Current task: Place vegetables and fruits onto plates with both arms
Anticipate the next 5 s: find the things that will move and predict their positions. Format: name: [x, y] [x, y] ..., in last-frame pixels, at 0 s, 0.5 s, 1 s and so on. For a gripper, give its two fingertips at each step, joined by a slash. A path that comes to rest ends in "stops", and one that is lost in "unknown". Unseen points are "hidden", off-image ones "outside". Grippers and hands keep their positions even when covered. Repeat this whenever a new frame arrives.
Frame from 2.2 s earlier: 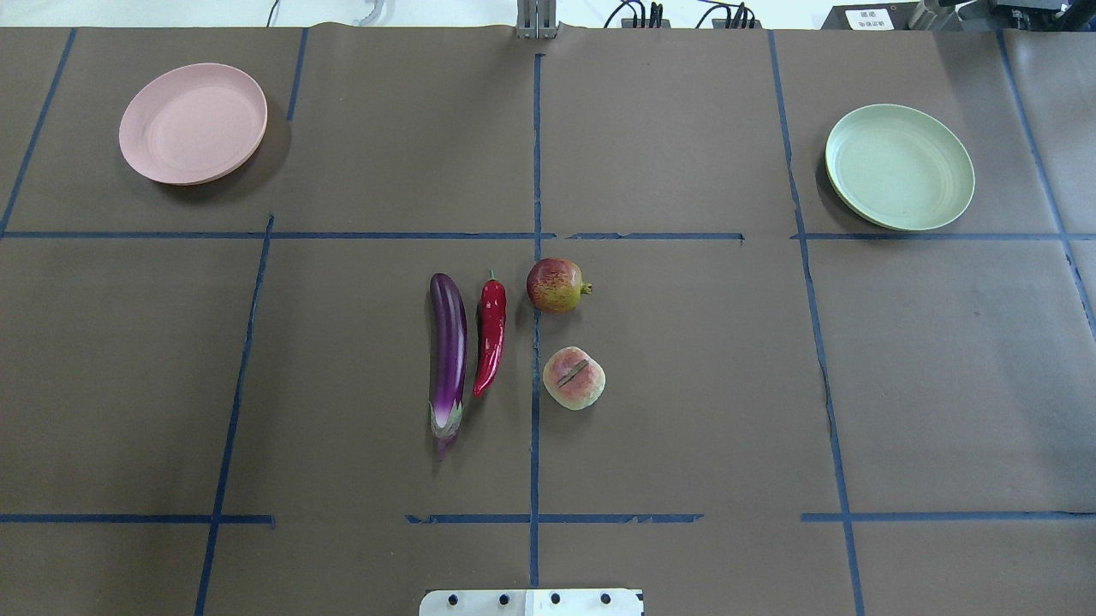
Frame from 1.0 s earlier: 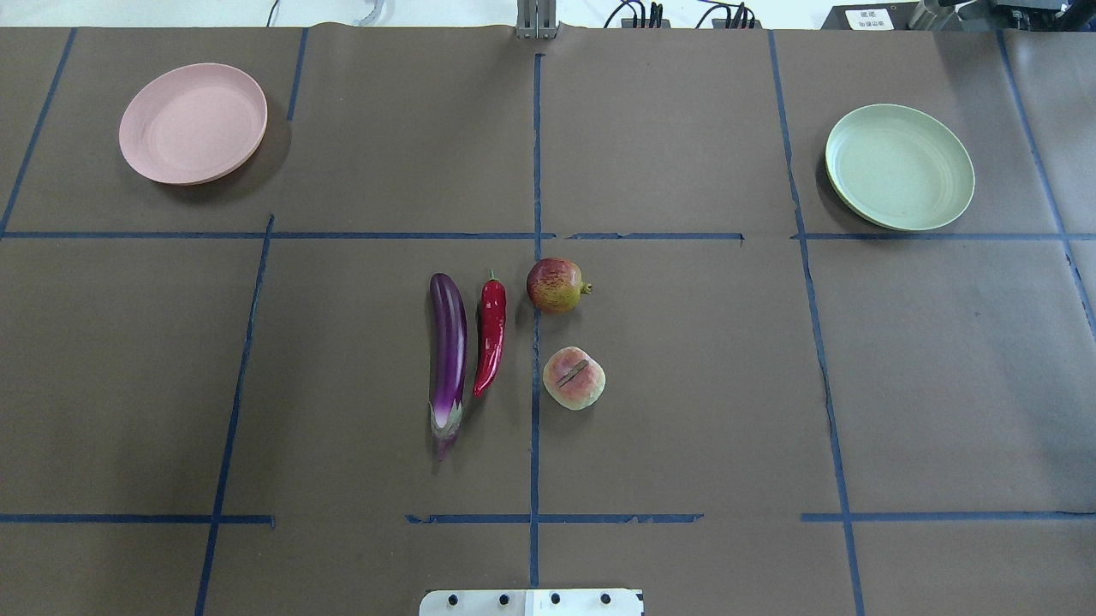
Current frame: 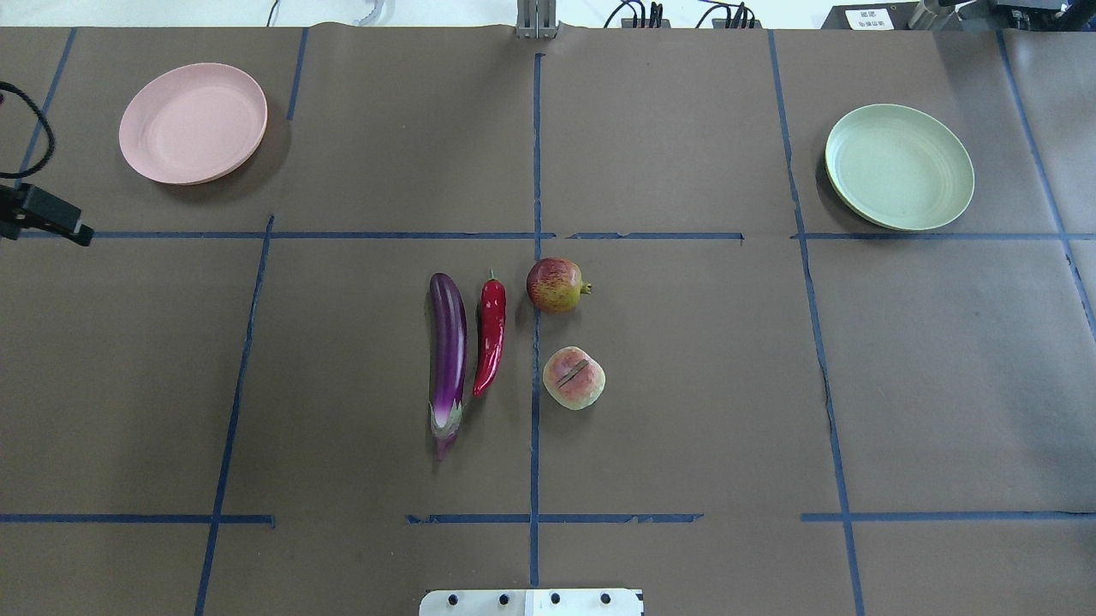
purple eggplant: [447, 359] [447, 359] [447, 359] [447, 359] [444, 361] [438, 365] [429, 349] [367, 270] [270, 185] [199, 132] [202, 125]
robot's left gripper: [31, 234]/[98, 240] [255, 284]/[322, 279] [367, 330]/[433, 319] [376, 341]/[442, 330] [403, 344]/[464, 335] [414, 347]/[455, 341] [416, 333]/[441, 330] [315, 207]/[338, 204] [203, 125]/[226, 124] [180, 117]/[202, 117] [125, 94]/[182, 94]
robot's right gripper: outside outside outside outside outside outside outside outside [1072, 239]/outside [992, 206]/[1052, 197] [856, 183]/[917, 182]

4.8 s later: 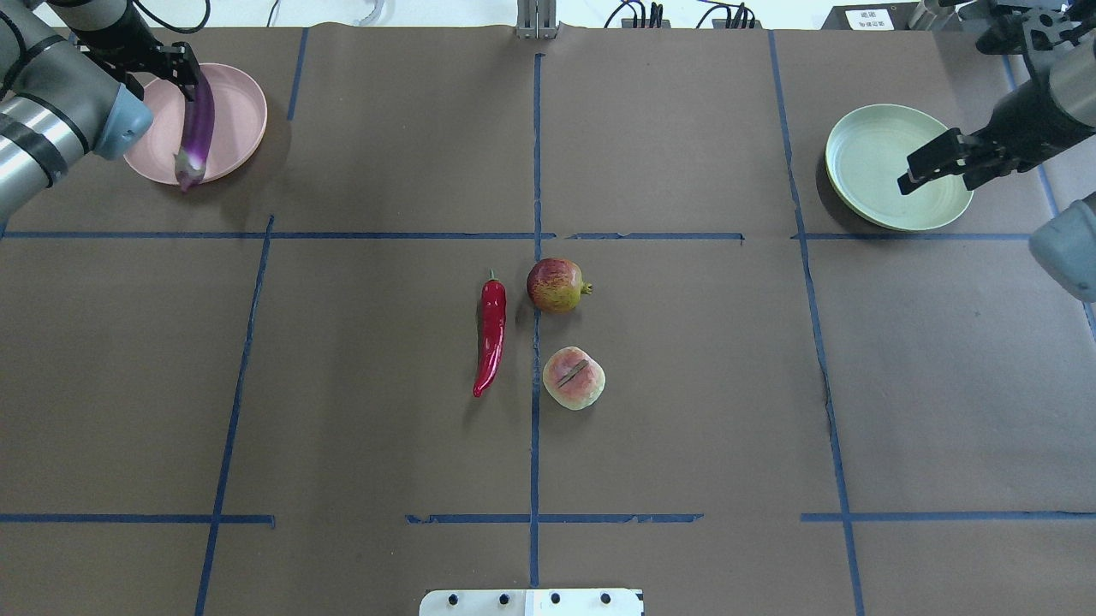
pale pink peach: [574, 378] [574, 378] [574, 378] [574, 378] [580, 377] [586, 375] [592, 373] [677, 274] [769, 166] [863, 119] [895, 146]
robot's left gripper: [144, 98]/[188, 99] [105, 98]/[167, 99] [124, 118]/[186, 114] [151, 131]/[212, 125] [159, 135]/[220, 128] [157, 141]/[218, 134] [157, 143]/[218, 136] [159, 144]/[220, 136] [168, 153]/[228, 146] [176, 159]/[236, 152] [185, 168]/[245, 162]
robot's right gripper: [906, 190]/[967, 186] [757, 196]/[822, 202] [624, 293]/[693, 303] [572, 371]/[641, 374] [543, 369]/[610, 369] [549, 370]/[613, 367] [558, 369]/[613, 367] [624, 276]/[684, 272] [756, 146]/[811, 135] [834, 118]/[881, 105] [869, 150]/[912, 135]

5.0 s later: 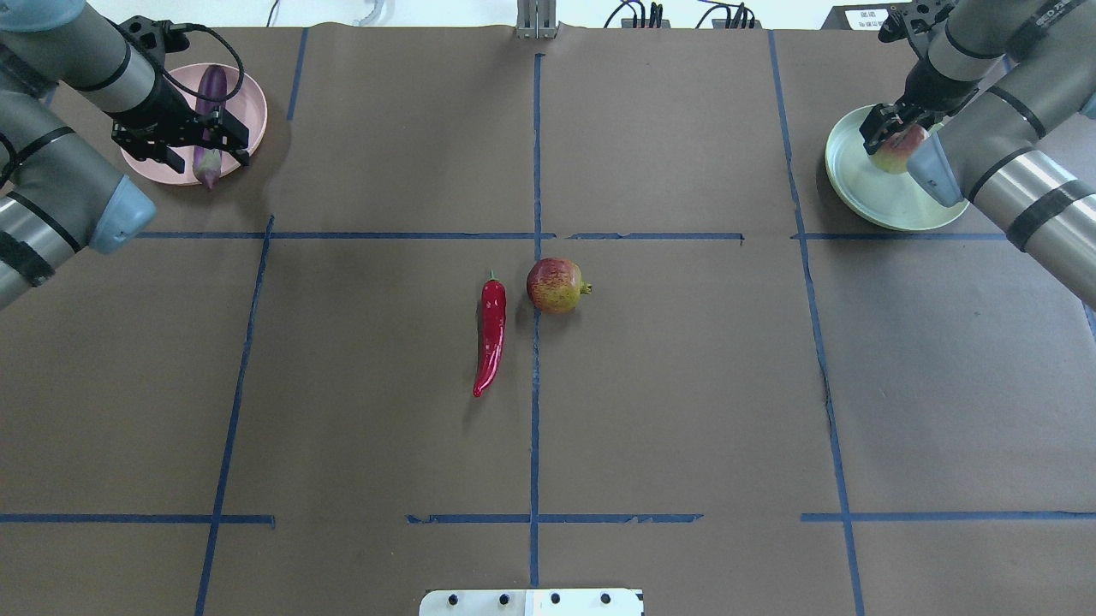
red chili pepper: [491, 335] [491, 335] [491, 335] [491, 335] [491, 335] [491, 335] [492, 331] [493, 322] [448, 251] [284, 127] [223, 99]
robot's left gripper: [185, 168]/[245, 162] [196, 169]/[255, 161] [261, 194]/[320, 180] [353, 260]/[414, 242] [426, 351]/[489, 339] [464, 367]/[523, 357] [472, 366]/[521, 359] [482, 353]/[501, 350] [421, 260]/[439, 254] [281, 148]/[299, 144] [206, 110]/[225, 109]
robot's right gripper: [868, 148]/[912, 134] [859, 143]/[911, 124] [880, 115]/[932, 99] [900, 117]/[957, 102] [895, 131]/[954, 119] [895, 135]/[955, 123] [896, 135]/[955, 124] [895, 136]/[954, 124] [869, 154]/[926, 140] [778, 185]/[837, 175] [685, 205]/[748, 202]

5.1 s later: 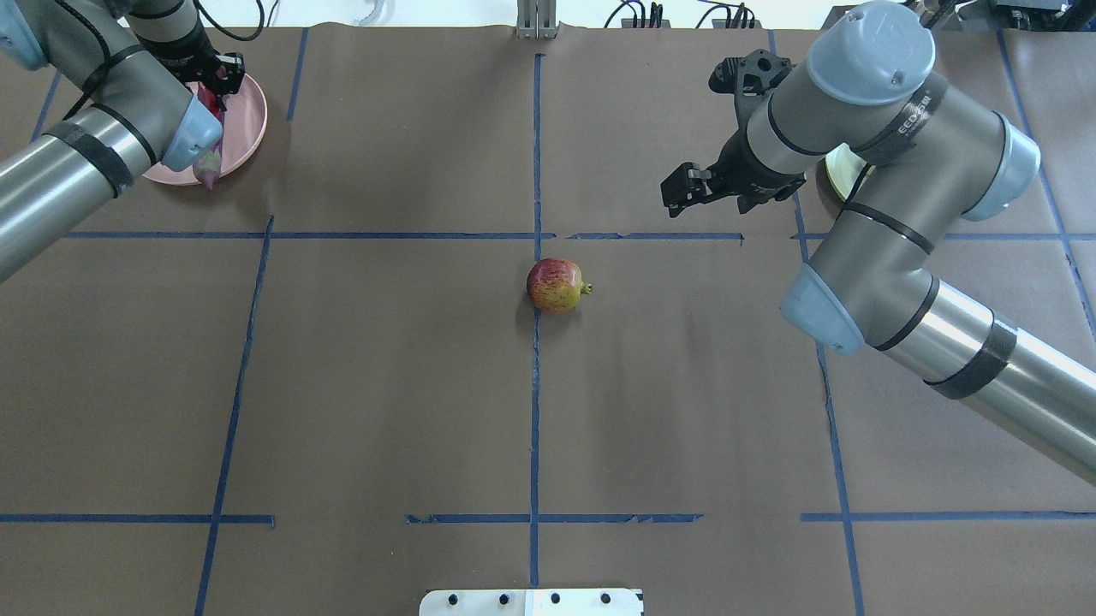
red chili pepper: [212, 96] [236, 110] stops
red pomegranate: [557, 286] [557, 286] [557, 286] [556, 286] [555, 286] [551, 285] [551, 284] hidden [809, 116] [873, 156] [879, 169]
pale pink peach: hidden hidden [890, 154] [890, 154] [890, 154] [890, 154] [890, 154] [890, 154] [896, 154] [917, 155] [934, 157]
robot's left gripper: [201, 110]/[221, 109] [195, 112]/[250, 111] [194, 124]/[256, 120] [193, 126]/[255, 122] [195, 127]/[257, 123] [196, 129]/[258, 125] [198, 130]/[260, 126] stops
robot's right gripper: [676, 210]/[739, 206] [652, 223]/[717, 222] [568, 240]/[637, 240] [508, 259]/[573, 255] [516, 275]/[578, 269] [522, 287]/[576, 279] [553, 239]/[604, 228] [715, 120]/[764, 100] [825, 129]/[864, 110] [855, 160]/[893, 140] [866, 173]/[905, 152]

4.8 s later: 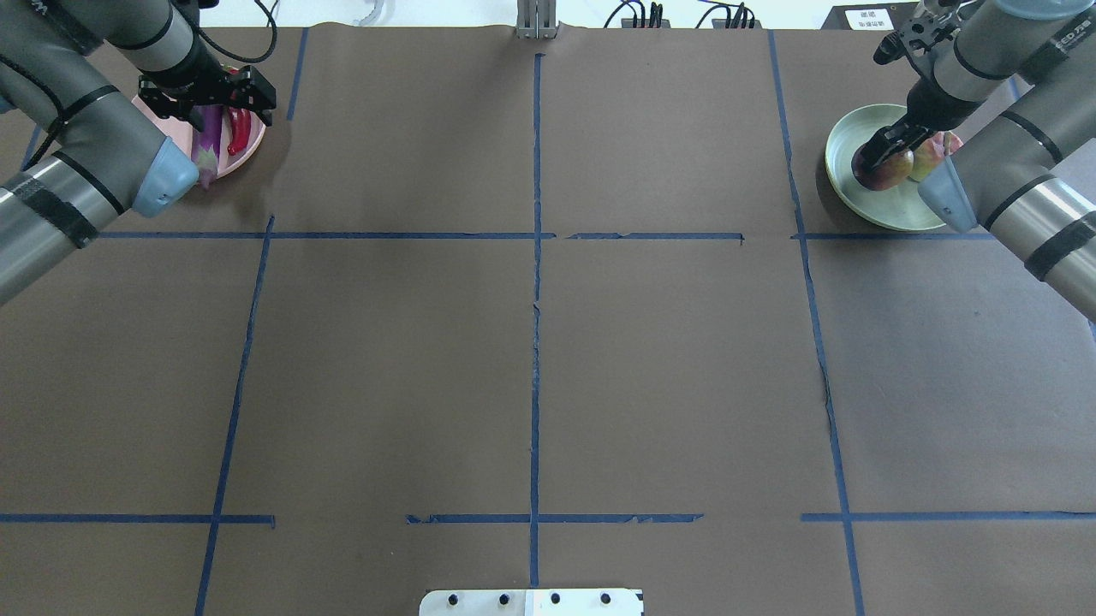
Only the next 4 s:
robot's left gripper: [206, 127]/[268, 123] [207, 128]/[269, 124] [130, 137]/[190, 139] outside/[1, 167] outside outside outside outside outside
robot's right gripper: [868, 173]/[905, 153] [861, 162]/[908, 138] [914, 137]/[966, 120] [1016, 193]/[1072, 180] [1088, 221]/outside outside outside outside outside

